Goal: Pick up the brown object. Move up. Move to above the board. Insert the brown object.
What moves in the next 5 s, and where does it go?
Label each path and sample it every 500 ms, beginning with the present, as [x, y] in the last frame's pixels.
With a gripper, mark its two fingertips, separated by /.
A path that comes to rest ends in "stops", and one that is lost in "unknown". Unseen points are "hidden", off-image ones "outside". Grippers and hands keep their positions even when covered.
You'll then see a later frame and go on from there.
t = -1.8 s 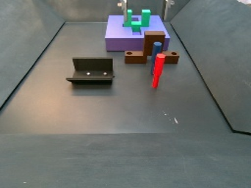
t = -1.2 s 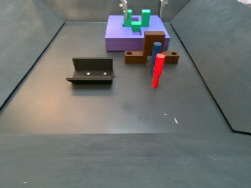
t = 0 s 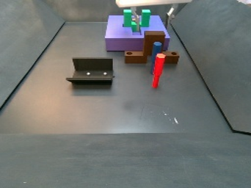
brown T-shaped block with two holes: [153, 49] [153, 49] [153, 49] [154, 49] [156, 49] [157, 49] [157, 49] [157, 49] [159, 40] [165, 8] hidden
gripper: [138, 29]/[165, 28] [141, 34]/[167, 32] [143, 38]/[169, 36] [143, 41]/[169, 39] [143, 44]/[169, 42] [150, 43]/[162, 42] [150, 42]/[162, 42] [150, 43]/[161, 43] [151, 37]/[163, 36] [157, 0]/outside outside

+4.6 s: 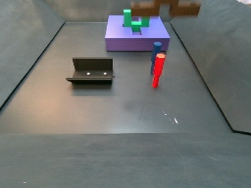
brown T-shaped block with two holes: [166, 1] hidden hidden hidden hidden hidden hidden hidden [138, 0] [137, 3] [137, 6]

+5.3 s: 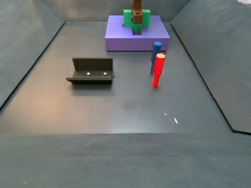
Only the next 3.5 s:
brown T-shaped block with two holes: [137, 7] [137, 11] [137, 15] [137, 18] [137, 19] [137, 19] [137, 19] [136, 21]
gripper: outside outside [136, 2]/[136, 5] [136, 5]/[136, 8] [136, 6]/[136, 9] [136, 6]/[136, 9] [136, 6]/[136, 9] [134, 7]/[135, 10]

